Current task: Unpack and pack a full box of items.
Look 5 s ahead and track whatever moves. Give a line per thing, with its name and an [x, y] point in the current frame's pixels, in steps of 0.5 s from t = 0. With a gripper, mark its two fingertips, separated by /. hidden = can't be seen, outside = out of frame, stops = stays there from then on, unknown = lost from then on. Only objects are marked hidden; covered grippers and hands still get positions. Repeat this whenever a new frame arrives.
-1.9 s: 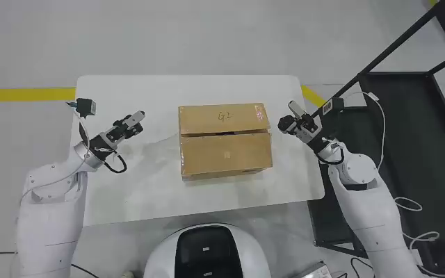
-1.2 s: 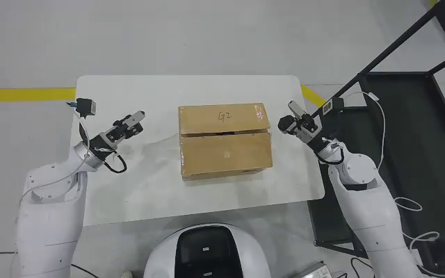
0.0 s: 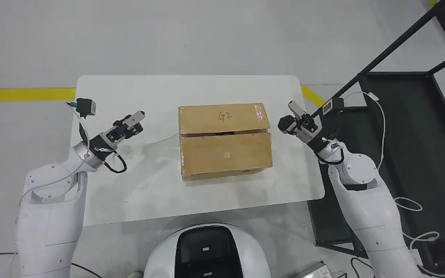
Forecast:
robot's left gripper: [141, 119]/[142, 114] [141, 119]/[142, 114] [146, 123]/[151, 121] [157, 126]/[159, 126] stops
robot's right gripper: [292, 102]/[280, 118] [292, 102]/[280, 118] [274, 120]/[275, 132] [275, 133]/[275, 141] [275, 133]/[275, 141] [272, 131]/[274, 139] [268, 130]/[270, 137] [270, 136]/[268, 143] [264, 136]/[261, 143] [260, 137]/[257, 144] [267, 146]/[258, 152]

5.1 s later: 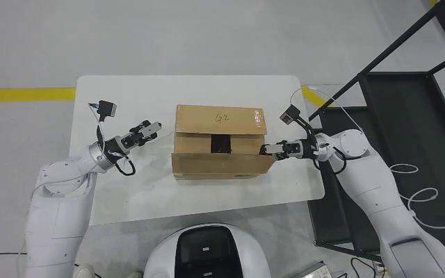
robot's left gripper: [157, 126]/[159, 126] [157, 126]/[159, 126] [157, 126]/[159, 126] [157, 126]/[159, 126] [157, 126]/[159, 126] [157, 126]/[159, 126] [157, 126]/[159, 126] [157, 126]/[159, 126] [168, 136]/[173, 140] [187, 147]/[194, 151] [187, 137]/[192, 133]
robot's right gripper: [267, 149]/[258, 154] [264, 179]/[257, 173] [257, 201]/[256, 189] [247, 210]/[252, 194] [234, 206]/[248, 190] [238, 199]/[251, 185] [268, 169]/[263, 167] [296, 150]/[278, 154] stops

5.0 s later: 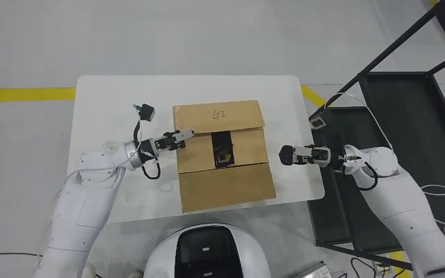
robot's left gripper: [187, 137]/[192, 133] [188, 142]/[195, 137] [185, 127]/[190, 117] [184, 100]/[192, 86] [184, 97]/[191, 82] [184, 97]/[191, 82] [184, 97]/[191, 82] [184, 97]/[191, 82] [179, 87]/[185, 70] [176, 82]/[190, 58] [172, 93]/[194, 73]

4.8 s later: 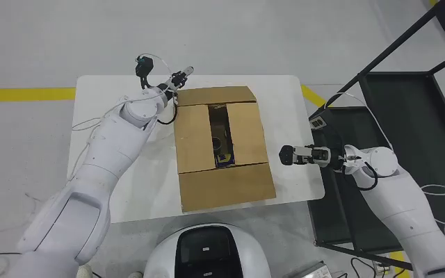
robot's left gripper: [172, 89]/[193, 68] [170, 89]/[188, 66] [159, 89]/[163, 66] [151, 117]/[152, 101] [152, 122]/[151, 108] [154, 126]/[146, 116] [151, 125]/[142, 128] [150, 120]/[140, 117] [150, 120]/[141, 115] [141, 114]/[127, 107] [125, 106]/[94, 104]
robot's right gripper: [296, 150]/[278, 154] [296, 150]/[278, 154] [276, 151]/[266, 154] [236, 152]/[250, 154] [234, 153]/[248, 155] [217, 157]/[236, 157] [202, 153]/[222, 156] [202, 154]/[221, 159] [195, 156]/[213, 161] [185, 155]/[198, 156] [146, 175]/[169, 166]

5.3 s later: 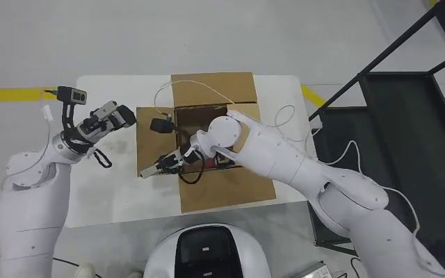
robot's left gripper: [135, 111]/[113, 105] [140, 114]/[129, 99] [145, 125]/[146, 109] [158, 129]/[165, 114] [161, 113]/[165, 108] [197, 114]/[212, 112] [210, 117]/[232, 114] [210, 117]/[233, 114] [220, 120]/[244, 114] [228, 120]/[248, 109] [246, 114]/[258, 101]
robot's right gripper: [141, 175]/[167, 167] [166, 157]/[186, 152] [206, 150]/[219, 145] [216, 152]/[228, 148] [225, 150]/[235, 147] [235, 151]/[243, 149] [234, 154]/[243, 153] [232, 155]/[242, 154] [236, 161]/[244, 158] [235, 166]/[244, 163] [223, 174]/[234, 169]

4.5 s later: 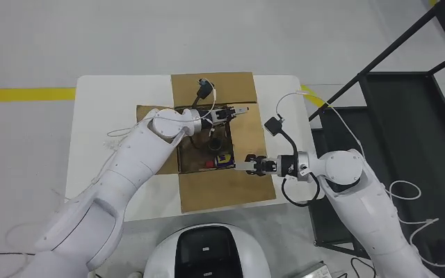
robot's left gripper: [228, 120]/[248, 109] [246, 114]/[258, 101] [244, 111]/[253, 98] [223, 106]/[225, 102] [199, 123]/[199, 124] [187, 127]/[185, 127] [185, 131]/[180, 126] [172, 129]/[161, 132] [134, 126]/[118, 130] [126, 131]/[119, 117] [146, 132]/[145, 121]
robot's right gripper: [235, 166]/[244, 163] [223, 174]/[234, 169] [240, 149]/[253, 153] [268, 134]/[275, 144] [269, 127]/[280, 142] [259, 130]/[273, 145] [234, 137]/[257, 135] [216, 139]/[242, 133] stops

